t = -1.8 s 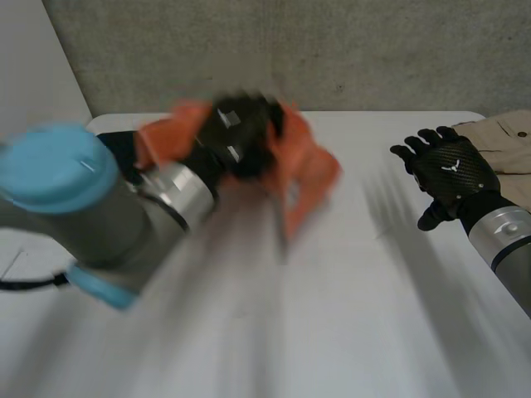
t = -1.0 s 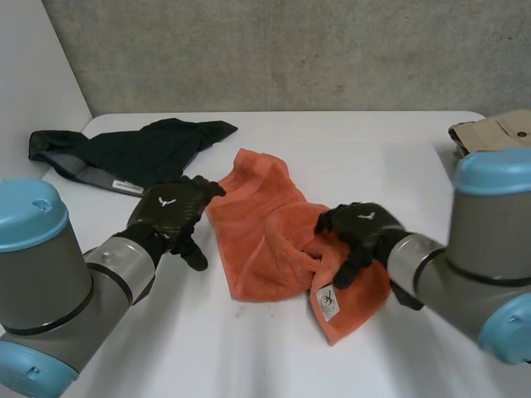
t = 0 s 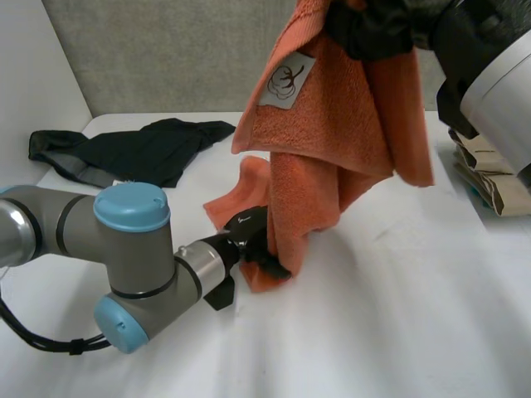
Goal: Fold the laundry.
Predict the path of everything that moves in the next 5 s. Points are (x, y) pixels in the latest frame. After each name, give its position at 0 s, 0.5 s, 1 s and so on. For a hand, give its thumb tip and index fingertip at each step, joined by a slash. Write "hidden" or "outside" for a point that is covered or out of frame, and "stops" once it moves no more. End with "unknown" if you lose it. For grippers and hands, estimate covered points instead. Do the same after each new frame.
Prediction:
orange towel: (324, 137) (287, 195) (263, 221) (258, 196) (252, 172) (278, 197) (277, 216) (274, 219) stops
left robot hand: (287, 274)/(290, 228) (236, 221)/(246, 184) (207, 184)/(221, 150) (208, 170)/(225, 132) (210, 157)/(229, 114) (207, 226)/(229, 178) (165, 263)/(191, 196) (162, 248)/(181, 204) (172, 227)/(187, 196) (177, 223)/(192, 194) (176, 231)/(194, 195)
right robot hand: (348, 46)/(330, 21) (393, 173)/(367, 150) (413, 235)/(385, 213) (400, 200)/(377, 174) (386, 166)/(370, 135) (373, 217)/(356, 184) (378, 239)/(362, 210) (381, 241)/(367, 213) (381, 244)/(366, 217) stops

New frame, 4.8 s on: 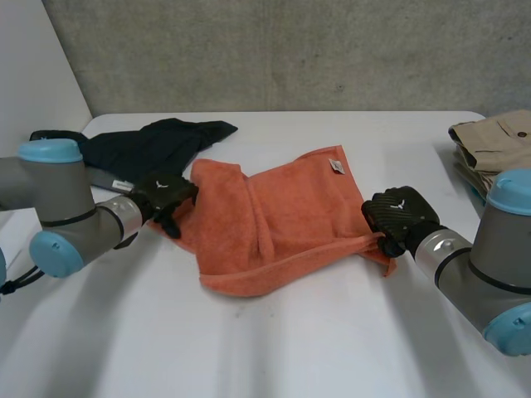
orange towel: (272, 221) (272, 221) (272, 220) (274, 219) (276, 219) (278, 218) (289, 163) (300, 108) (306, 109) (304, 195) (302, 239)
left robot hand: (176, 235)/(195, 199) (176, 223)/(193, 189) (177, 211)/(192, 180) (180, 208)/(194, 180) (183, 205)/(196, 180) (186, 201)/(197, 181) outside outside outside outside (119, 279)/(143, 235)
right robot hand: (383, 245)/(368, 217) (383, 248)/(367, 221) (382, 250)/(365, 224) (382, 253)/(364, 226) (381, 255)/(363, 228) (381, 257)/(363, 230) outside outside outside outside (482, 243)/(453, 212)

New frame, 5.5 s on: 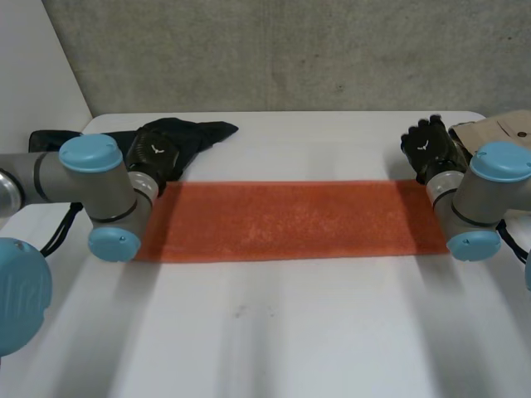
orange towel: (299, 220) (300, 221) (312, 226) (323, 230) (329, 232) (327, 233) (308, 228) (281, 222) (280, 228) (278, 234) (289, 245)
left robot hand: (163, 187)/(173, 149) (160, 215)/(178, 147) (147, 217)/(156, 140) (133, 219)/(134, 133) (129, 220)/(128, 132) (139, 222)/(143, 137) (142, 225)/(146, 139) (142, 224)/(147, 141) (159, 223)/(168, 154) (177, 222)/(188, 167) (196, 214)/(209, 146)
right robot hand: (419, 177)/(404, 141) (458, 250)/(438, 204) (356, 259)/(334, 220) (254, 268)/(231, 237) (278, 249)/(257, 209) (423, 211)/(408, 164) (370, 213)/(349, 185) (271, 225)/(242, 197) (314, 238)/(290, 209) (358, 250)/(339, 221) (336, 260)/(302, 214)

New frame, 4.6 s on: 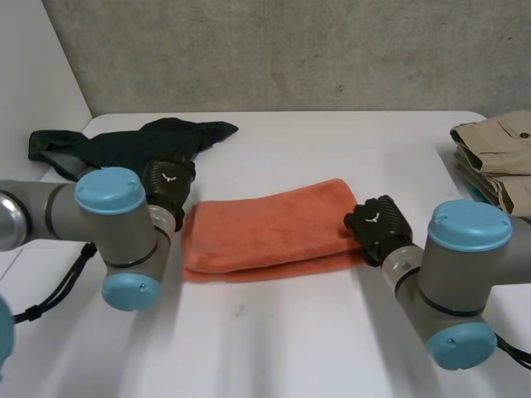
orange towel: (278, 235) (291, 248) (303, 258) (302, 259) (300, 260) (295, 238) (427, 65) (484, 80) (508, 138) stops
left robot hand: (180, 222)/(192, 170) (199, 213)/(213, 140) (244, 210)/(259, 121) (281, 216)/(311, 128) (300, 229)/(351, 143) (304, 236)/(361, 151) (290, 182)/(348, 88) (290, 180)/(348, 86) (295, 187)/(354, 92) (160, 75)/(154, 0) (120, 170)/(129, 133)
right robot hand: (367, 253)/(348, 224) (328, 262)/(290, 211) (318, 250)/(281, 175) (335, 272)/(305, 192) (328, 315)/(288, 241) (318, 277)/(289, 232) (448, 90)/(436, 56) outside outside (467, 84)/(456, 8) (391, 267)/(353, 199)

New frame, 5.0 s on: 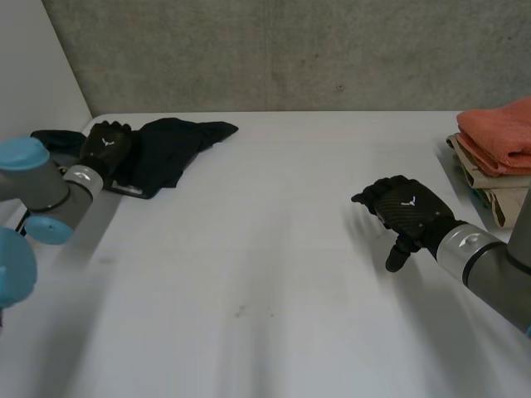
dark navy shorts: (131, 154) (138, 142) (234, 224) (257, 246) (302, 222) (314, 217) (308, 214) (298, 208) (288, 202) (275, 72) (275, 69)
left robot hand: (120, 170)/(129, 133) (131, 133)/(141, 95) (275, 224)/(292, 165) (185, 255)/(204, 201) (144, 250)/(167, 176) (172, 234)/(196, 184) (177, 209)/(198, 175) (160, 180)/(176, 148) (143, 150)/(154, 121) outside outside
right robot hand: (391, 267)/(353, 199) (396, 267)/(361, 198) (411, 251)/(386, 176) (387, 282)/(357, 233) (399, 185)/(382, 155) (424, 209)/(405, 153) (433, 208)/(411, 147) (430, 164)/(410, 118) (428, 121)/(409, 89) (419, 40)/(410, 28) (413, 66)/(405, 56)

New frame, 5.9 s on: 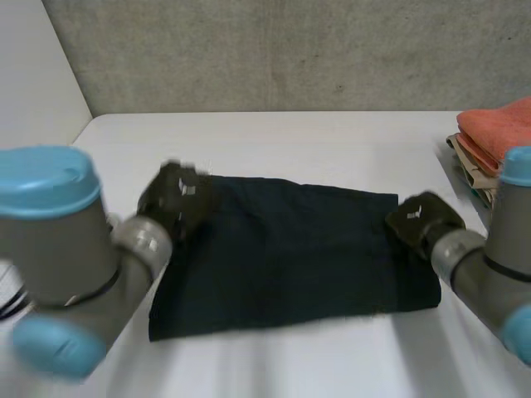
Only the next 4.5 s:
dark navy shorts: (292, 253) (303, 221) (321, 225) (333, 229) (336, 232) (339, 232) (310, 240) (278, 247) stops
left robot hand: (197, 228)/(212, 195) (219, 165)/(234, 116) (213, 174)/(232, 100) (203, 175)/(221, 92) (196, 169)/(211, 80) (205, 176)/(222, 87) (197, 165)/(210, 71) (201, 179)/(210, 88) (255, 264)/(265, 197) (280, 174)/(320, 88)
right robot hand: (408, 253)/(387, 222) (409, 214)/(389, 176) (435, 214)/(416, 178) (436, 212)/(414, 172) (411, 220)/(382, 161) (456, 240)/(438, 211) (361, 238)/(327, 181) (276, 250)/(233, 171) (334, 273)/(311, 211) (332, 282)/(309, 211)

